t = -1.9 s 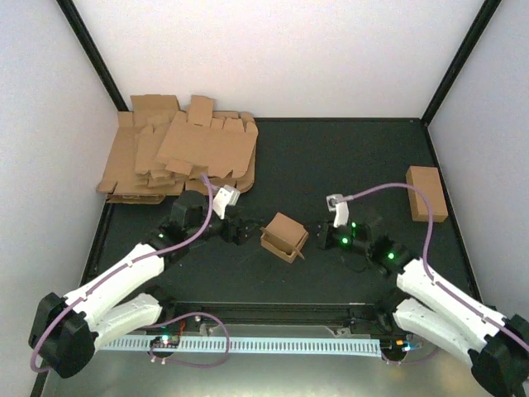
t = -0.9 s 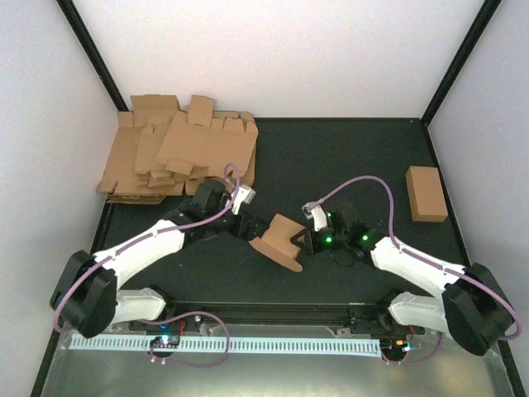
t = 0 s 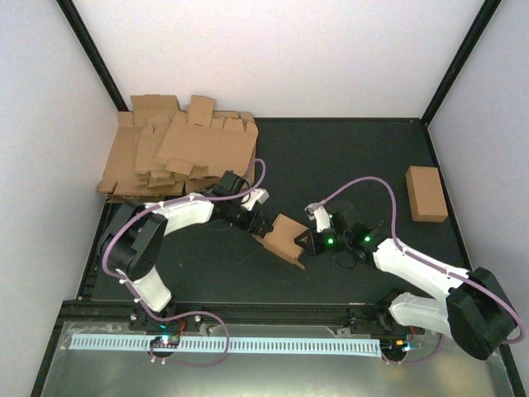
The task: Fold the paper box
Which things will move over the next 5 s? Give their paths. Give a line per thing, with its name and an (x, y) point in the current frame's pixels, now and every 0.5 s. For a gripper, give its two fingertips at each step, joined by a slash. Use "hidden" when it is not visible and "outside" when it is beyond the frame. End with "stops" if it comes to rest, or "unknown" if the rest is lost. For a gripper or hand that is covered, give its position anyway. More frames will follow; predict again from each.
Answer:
robot's left gripper: (260, 225)/(272, 230) (257, 218)/(270, 225) (245, 235)/(259, 241) (247, 238)/(260, 241) (247, 241)/(259, 242) (246, 248)/(257, 250) (250, 244)/(261, 245) (253, 240)/(264, 245) (262, 247)/(270, 272) (275, 240)/(275, 264) (279, 240)/(278, 249)
robot's right gripper: (295, 241)/(296, 241) (296, 238)/(315, 232) (294, 225)/(321, 217) (291, 241)/(313, 229) (284, 260)/(301, 247) (284, 259)/(305, 244) (292, 243)/(318, 231) (302, 230)/(329, 224) (304, 223)/(331, 218) stops

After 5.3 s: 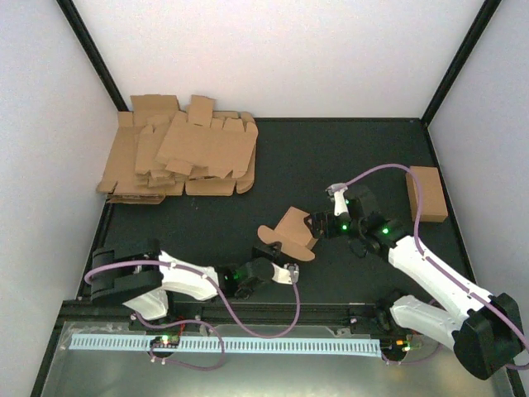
small brown cardboard box: (291, 232) (286, 237) (281, 242) (277, 246) (279, 247) (277, 247) (275, 248) (276, 247) (279, 245) stops
robot's left gripper: (280, 243)/(280, 244) (285, 239)/(285, 240) (275, 253)/(275, 254) (261, 252)/(260, 253) (262, 243)/(262, 244) (261, 242)/(261, 243) (265, 244)/(265, 245) (276, 232)/(271, 250) (265, 201)/(269, 235) (234, 189)/(256, 212) (248, 202)/(265, 217)
robot's right gripper: (305, 220)/(331, 214) (307, 210)/(334, 205) (304, 210)/(329, 204) (299, 216)/(324, 210) (297, 223)/(298, 223) (283, 236)/(283, 236) (282, 244)/(282, 244) (286, 241)/(286, 241) (300, 216)/(306, 214) (306, 215)/(324, 211) (299, 228)/(310, 225)

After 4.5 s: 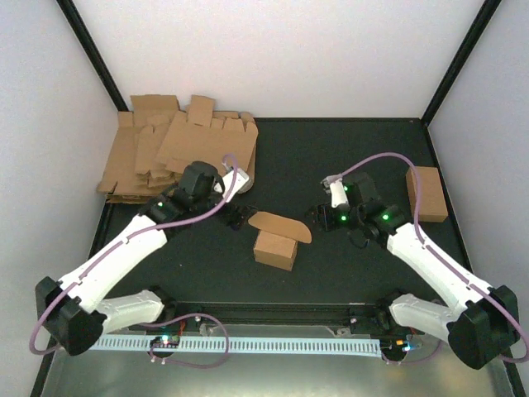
small brown cardboard box: (278, 242) (278, 243) (278, 243) (280, 248) (281, 248) (281, 247) (283, 245) (285, 241) (285, 237) (285, 233) (282, 231)
robot's left gripper: (234, 189)/(257, 211) (248, 203)/(266, 218) (253, 211)/(265, 220) (257, 218)/(264, 223) (260, 222)/(261, 223) (261, 222)/(262, 223) (255, 218)/(269, 225) (244, 208)/(267, 219) (238, 203)/(260, 215) (245, 208)/(265, 221) (251, 204)/(271, 217)
robot's right gripper: (305, 216)/(323, 211) (300, 229)/(310, 226) (299, 234)/(304, 232) (301, 234)/(303, 233) (300, 236)/(308, 233) (307, 241)/(311, 239) (308, 237)/(309, 237) (310, 234)/(311, 233) (310, 229)/(310, 229) (309, 227)/(309, 227) (305, 227)/(306, 227)

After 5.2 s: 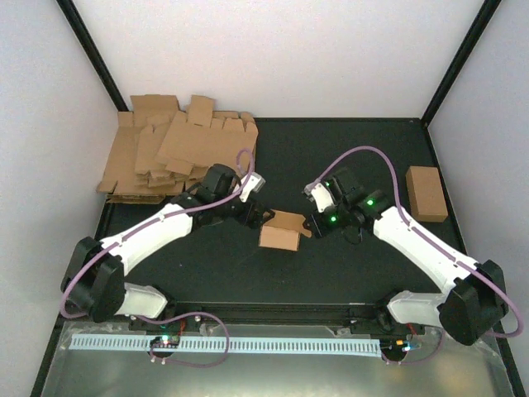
small brown cardboard box: (282, 231) (280, 230) (279, 228) (279, 213) (281, 206) (282, 204) (284, 205) (287, 206) stops
robot's left gripper: (255, 202)/(274, 215) (256, 209)/(265, 216) (252, 212)/(256, 214) (258, 204)/(259, 205) (260, 195)/(261, 195) (261, 193)/(262, 193) (264, 195)/(265, 195) (267, 196)/(267, 196) stops
robot's right gripper: (305, 226)/(305, 226) (302, 221)/(302, 221) (302, 220)/(303, 220) (302, 205)/(302, 205) (300, 192)/(301, 192) (301, 190)/(301, 190) (303, 193)/(304, 193) stops

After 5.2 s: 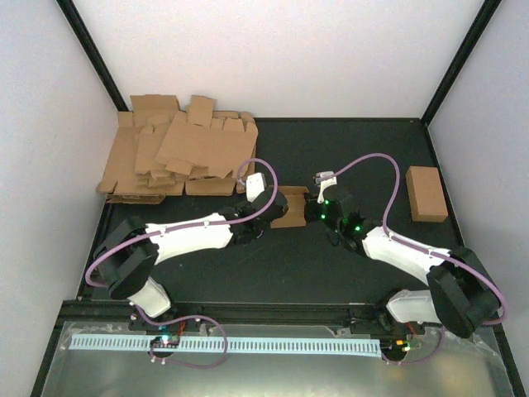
robot's left gripper: (270, 199)/(270, 199) (269, 200)/(270, 200) (270, 202)/(270, 202) (270, 203)/(271, 203) (271, 205)/(272, 205) (271, 208)/(275, 207) (264, 216)/(281, 215) (252, 207)/(274, 206) (254, 195)/(275, 193) (261, 197)/(280, 196) (264, 198)/(278, 197)
robot's right gripper: (306, 195)/(306, 195) (306, 196)/(306, 196) (306, 197)/(307, 197) (306, 199)/(307, 199) (307, 199)/(308, 198) (309, 203)/(309, 203) (309, 203)/(310, 203) (308, 204)/(313, 203) (305, 209)/(321, 205) (303, 199)/(321, 194) (305, 189)/(318, 188)

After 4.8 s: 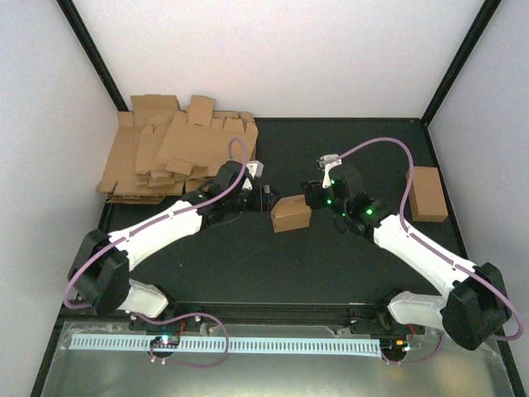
robot's left gripper: (262, 197)/(279, 196) (267, 205)/(278, 205) (270, 210)/(279, 209) (270, 216)/(279, 215) (262, 213)/(277, 212) (259, 208)/(274, 208) (263, 211)/(274, 210) (259, 213)/(272, 212) (262, 213)/(273, 213) (261, 208)/(274, 208) (260, 213)/(274, 213)
robot's right gripper: (303, 184)/(319, 182) (304, 196)/(315, 195) (304, 198)/(313, 198) (303, 203)/(313, 203) (303, 203)/(317, 201) (307, 201)/(321, 199) (308, 203)/(321, 201) (308, 202)/(321, 201) (309, 205)/(321, 204) (305, 206)/(317, 204) (304, 203)/(319, 201)

